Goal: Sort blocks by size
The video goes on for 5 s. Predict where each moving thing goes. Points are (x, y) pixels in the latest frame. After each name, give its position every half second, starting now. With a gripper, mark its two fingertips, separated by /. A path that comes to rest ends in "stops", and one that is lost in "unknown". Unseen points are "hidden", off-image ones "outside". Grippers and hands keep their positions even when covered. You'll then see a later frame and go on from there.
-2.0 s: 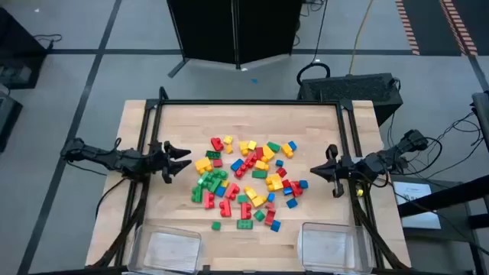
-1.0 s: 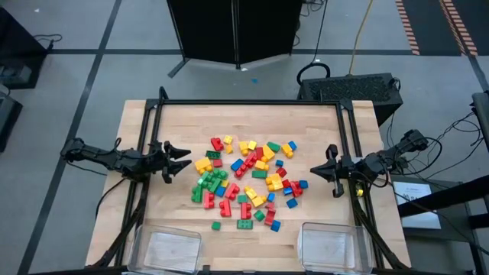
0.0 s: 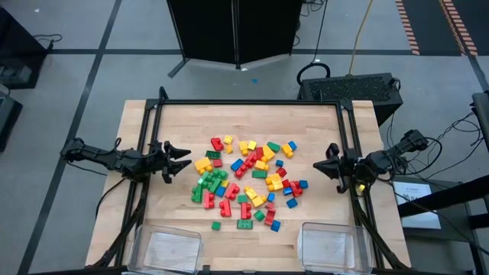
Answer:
robot's left gripper: (191, 152)/(191, 161) (191, 152)/(191, 161) (187, 144)/(187, 152) (179, 133)/(180, 140) (176, 130)/(174, 135) (167, 123)/(161, 127) (166, 122)/(161, 125) (165, 121)/(159, 124) (166, 122)/(161, 125) stops
robot's right gripper: (313, 165)/(313, 165) (328, 151)/(328, 151) (333, 140)/(333, 140) (318, 137)/(322, 126) (310, 143)/(315, 133) (308, 171)/(314, 163) (303, 188)/(309, 175) (293, 193)/(301, 182) (294, 194)/(301, 183) (298, 191)/(302, 186) (298, 196)/(299, 195)

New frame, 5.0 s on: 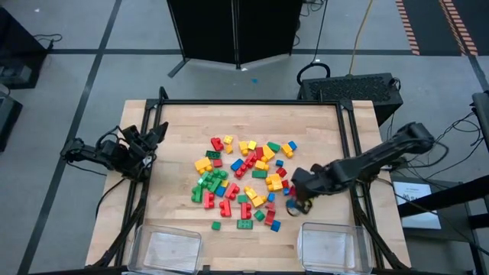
red arch block: (296, 192) (317, 232) (324, 246) (328, 253) stops
small blue block: hidden (313, 181) (315, 183) (317, 184) hidden hidden hidden hidden hidden hidden (193, 229)
robot's left gripper: (168, 123)/(162, 126) (170, 125)/(166, 128) (171, 125)/(167, 128) (171, 125)/(167, 128) (171, 126)/(167, 129) (171, 126)/(167, 130) (172, 127)/(168, 130) (173, 127)/(169, 131) (173, 127)/(170, 131) (175, 131)/(171, 135) (177, 137)/(170, 140)
robot's right gripper: (298, 196)/(299, 195) (320, 234)/(320, 233) (324, 248)/(325, 240) (325, 183)/(332, 174) (322, 180)/(333, 168) (314, 183)/(323, 172) (312, 184)/(320, 174) (315, 182)/(317, 179) (279, 179)/(280, 176) (217, 202)/(216, 198) (192, 234)/(191, 230)

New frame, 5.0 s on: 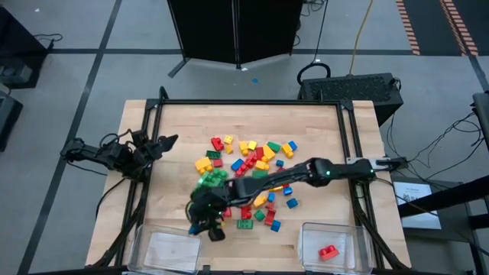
small blue block: (193, 229) (189, 235) (186, 241) (183, 246) stops
small blue block: hidden hidden hidden (220, 191) hidden hidden hidden hidden (189, 228) (187, 237) (188, 243)
red arch block: (225, 208) (225, 208) (225, 208) (226, 209) (229, 213) (232, 217) (233, 218) (233, 218) (233, 218) (233, 218) hidden
robot's left gripper: (177, 137)/(170, 140) (183, 142)/(176, 145) (184, 146)/(177, 148) (184, 148)/(177, 152) (182, 148)/(174, 151) (183, 150)/(176, 154) (184, 151)/(178, 155) stops
robot's right gripper: (192, 234)/(191, 230) (184, 251)/(182, 247) (182, 248)/(179, 240) (194, 209)/(194, 192) (217, 201)/(218, 186) (216, 201)/(218, 187) (220, 199)/(222, 188) (221, 197)/(223, 188) (193, 219)/(193, 208) (180, 244)/(176, 233) (186, 255)/(181, 242)

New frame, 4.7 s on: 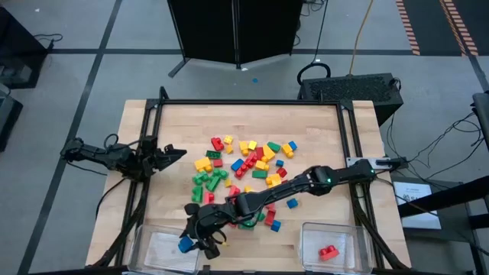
red arch block: (233, 218) hidden hidden hidden hidden hidden hidden hidden hidden (316, 246) (316, 246)
robot's right gripper: (183, 250)/(179, 239) (185, 254)/(180, 239) (206, 220)/(205, 204) (237, 228)/(230, 215) (235, 225)/(226, 214) (230, 215)/(229, 214) (231, 207)/(231, 207) (282, 231)/(282, 231) (328, 240)/(328, 240) (321, 251)/(326, 238) (272, 223)/(278, 207)

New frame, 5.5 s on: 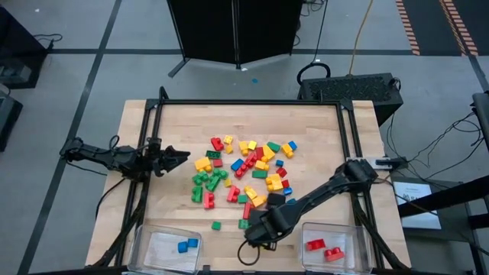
robot's right gripper: (266, 229)/(269, 213) (270, 225)/(272, 210) (272, 215)/(273, 214) (294, 216)/(295, 215) (332, 248)/(333, 247) (324, 259)/(330, 246) (289, 208)/(296, 197) (291, 202)/(302, 193) (286, 205)/(299, 198) (292, 211)/(294, 196) (293, 208)/(292, 193)

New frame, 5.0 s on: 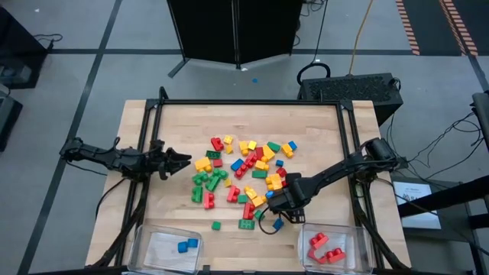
small blue block: hidden hidden hidden hidden hidden (192, 235) (188, 244) (190, 247) (192, 249) (193, 252) (194, 254)
robot's right gripper: (293, 208)/(292, 193) (293, 207)/(292, 196) (290, 208)/(288, 197) (289, 204)/(288, 199) (251, 203)/(251, 196) (204, 221)/(203, 214) (182, 251)/(179, 245) (185, 250)/(181, 240) (191, 240)/(188, 223) (213, 234)/(211, 218) (211, 234)/(212, 219)

